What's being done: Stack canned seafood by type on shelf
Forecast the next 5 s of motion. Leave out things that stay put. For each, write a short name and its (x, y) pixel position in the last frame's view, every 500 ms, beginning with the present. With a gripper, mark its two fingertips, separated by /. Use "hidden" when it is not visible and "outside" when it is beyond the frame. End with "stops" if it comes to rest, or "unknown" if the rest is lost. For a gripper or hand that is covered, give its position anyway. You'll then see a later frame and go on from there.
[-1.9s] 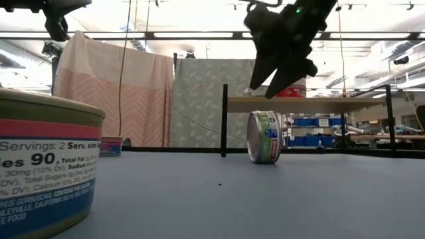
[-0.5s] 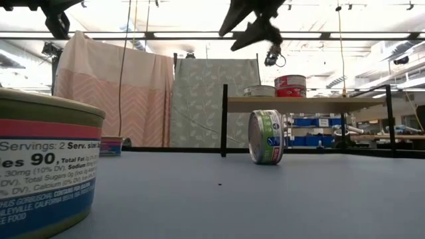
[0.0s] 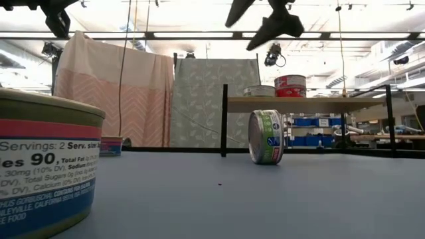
green-labelled tuna can: (266, 137) (266, 137) (266, 137) (266, 137) (266, 137) (264, 137) (258, 136) (254, 131) (251, 81) (245, 48) (239, 35)
robot's right gripper: (228, 27)/(248, 50) (227, 79)/(256, 94) (253, 77)/(281, 87) (248, 82)/(277, 92) (250, 97)/(279, 105) (242, 120)/(274, 125) (252, 127)/(269, 128) (255, 126)/(268, 127) (247, 67)/(256, 70) (265, 18)/(268, 24) (250, 26)/(250, 25)

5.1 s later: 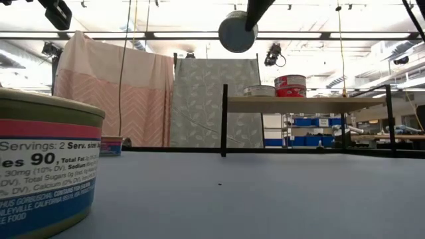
green-labelled tuna can: (238, 32) (248, 56) (261, 65) (260, 74) (258, 76) (259, 77) (259, 77) (258, 78) (260, 79) stops
robot's right gripper: (249, 29)/(249, 26) (258, 53)/(257, 50) (270, 62)/(269, 59) (268, 74)/(267, 70) (265, 76)/(265, 72) (266, 77)/(266, 73) (266, 76)/(265, 72) (266, 77)/(265, 73) (268, 80)/(267, 74) (267, 81)/(267, 77) (259, 70)/(261, 66)

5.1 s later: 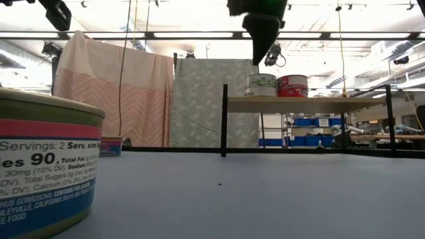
robot's right gripper: (256, 65)/(259, 63) (242, 53)/(243, 53) outside outside (366, 7)/(366, 7) outside outside outside outside outside outside

